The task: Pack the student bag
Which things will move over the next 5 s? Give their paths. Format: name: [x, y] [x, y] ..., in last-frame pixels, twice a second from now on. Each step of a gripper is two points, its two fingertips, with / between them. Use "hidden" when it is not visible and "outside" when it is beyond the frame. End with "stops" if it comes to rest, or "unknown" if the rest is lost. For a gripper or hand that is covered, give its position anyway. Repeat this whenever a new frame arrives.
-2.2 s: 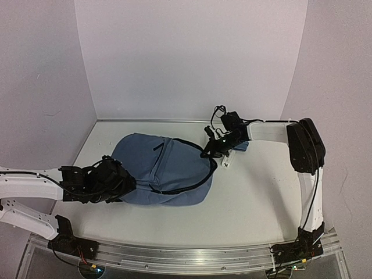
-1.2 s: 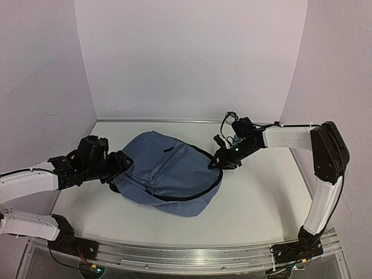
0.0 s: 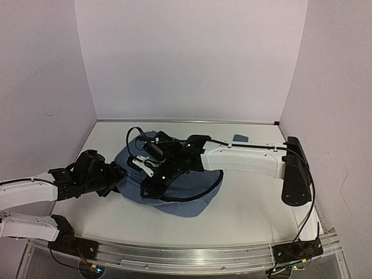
blue backpack: [167, 173] [167, 173] [167, 173] [167, 173] [167, 173] [167, 173] [166, 173] [166, 173] [166, 173] [162, 172] [157, 168]
robot's left gripper: [114, 184]/[125, 171] [113, 181]/[124, 168] [114, 183]/[125, 170] [120, 183]/[130, 173] [125, 175]/[125, 175] [114, 165]/[118, 161] [126, 173]/[138, 163] [128, 189]/[139, 180] [126, 187]/[137, 178] [121, 173]/[121, 172] [119, 166]/[120, 165]
robot's right gripper: [143, 195]/[149, 188] [143, 193]/[149, 187] [146, 190]/[146, 190] [147, 190]/[147, 190] [158, 191]/[159, 191] [169, 190]/[169, 190] [157, 189]/[157, 189] [156, 188]/[156, 188] [156, 189]/[156, 189] [163, 194]/[163, 193] [169, 188]/[169, 188]

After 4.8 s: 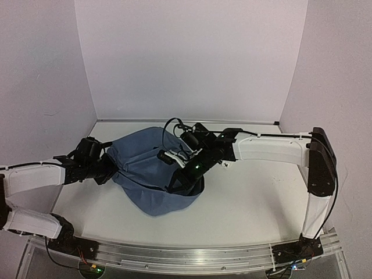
robot's left gripper: [116, 168]/[116, 168] [117, 162]/[128, 154] [126, 162]/[138, 166] [158, 183]/[167, 198] [161, 191]/[164, 196] [151, 190]/[152, 190] [147, 174]/[160, 196] [178, 187]/[180, 192] [165, 195]/[166, 196] [158, 182]/[169, 200] [187, 179]/[198, 194]
robot's right gripper: [169, 191]/[170, 191] [164, 183]/[164, 183] [171, 181]/[171, 181] [174, 186]/[174, 186] [177, 183]/[177, 183] [198, 174]/[198, 174] [194, 175]/[194, 175] [193, 175]/[194, 175] [203, 161]/[203, 161] [202, 165]/[202, 165] [199, 167]/[199, 167]

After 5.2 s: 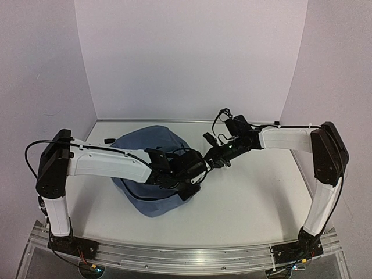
blue backpack: [156, 170] [154, 173] [154, 176] [154, 177] [155, 178] [155, 178] [155, 177] [155, 175] [155, 169] [157, 169] [160, 168]
robot's left gripper: [191, 186]/[191, 187] [186, 196]/[186, 197] [184, 202]/[184, 203] [182, 203]/[182, 204] [186, 200]/[193, 212] [145, 149]/[165, 156] [108, 175]/[129, 168] [128, 165]/[138, 159] [125, 144]/[141, 136] [115, 170]/[135, 160] [115, 179]/[125, 173]
robot's right gripper: [199, 166]/[200, 166] [193, 157]/[193, 157] [188, 156]/[188, 156] [189, 156]/[189, 156] [193, 153]/[193, 153] [197, 138]/[206, 142] [193, 168]/[201, 169] [185, 193]/[189, 193] [171, 173]/[180, 172] [187, 139]/[200, 136] [192, 154]/[195, 154]

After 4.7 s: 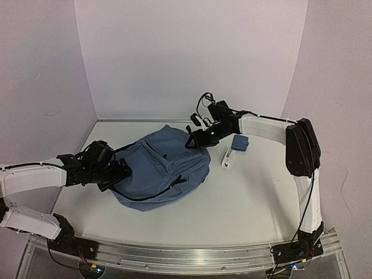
blue backpack: [158, 169] [162, 168] [167, 173] stops
robot's left gripper: [113, 181]/[130, 171] [125, 166]/[126, 165] [126, 135]/[136, 130] [129, 158]/[142, 152] [126, 163]/[139, 157] [126, 163]/[139, 157] [131, 169]/[143, 164] [139, 171]/[143, 170] [140, 170]/[141, 169] stops
robot's right gripper: [187, 147]/[197, 146] [196, 168]/[198, 168] [180, 176]/[185, 175] [168, 152]/[175, 147] [159, 167]/[165, 160] [155, 169]/[158, 164] [157, 166]/[157, 166] [158, 164]/[158, 164] [169, 154]/[169, 154] [184, 139]/[184, 139] [180, 140]/[187, 136]

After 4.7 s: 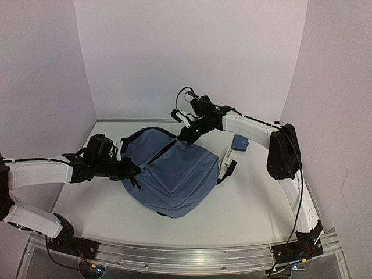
white stapler: [228, 158] [228, 158] [228, 158] [228, 158] [228, 158] [228, 158] [228, 158] [228, 158] [228, 154] [223, 128] [212, 120]
robot's left gripper: [139, 171]/[140, 171] [140, 171]/[140, 171] [140, 172]/[140, 172] [149, 178]/[149, 178] [173, 179]/[173, 179] [152, 179]/[163, 179] [145, 174]/[159, 173] [143, 172]/[159, 172] [141, 166]/[162, 166] [144, 154]/[164, 154] [167, 151]/[185, 151]
robot's right gripper: [182, 138]/[182, 138] [190, 146]/[204, 139] [198, 171]/[211, 169] [186, 154]/[197, 154] [193, 141]/[203, 142] [214, 146]/[228, 146] [226, 151]/[243, 152] [221, 155]/[238, 158] [225, 157]/[234, 158] [222, 117]/[228, 118] [209, 121]/[212, 124]

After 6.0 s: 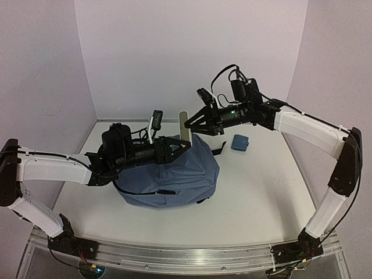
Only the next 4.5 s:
white stapler: [185, 129] [182, 133] [179, 132] [178, 129] [176, 127] [175, 127] [173, 126] [172, 126] [155, 130] [138, 134]
robot's left gripper: [184, 145]/[190, 144] [184, 143]/[188, 143] [180, 141]/[184, 140] [178, 141]/[181, 138] [179, 142]/[182, 138] [177, 140]/[180, 136] [176, 138]/[177, 135] [173, 136]/[174, 134] [151, 135]/[155, 131] [131, 145]/[138, 141]
robot's right gripper: [186, 126]/[189, 129] [183, 129]/[185, 133] [181, 129]/[182, 133] [180, 125]/[182, 130] [179, 123]/[181, 128] [178, 123]/[180, 128] [177, 124]/[178, 129] [174, 122]/[176, 128] [175, 123]/[184, 128] [171, 158]/[180, 155]

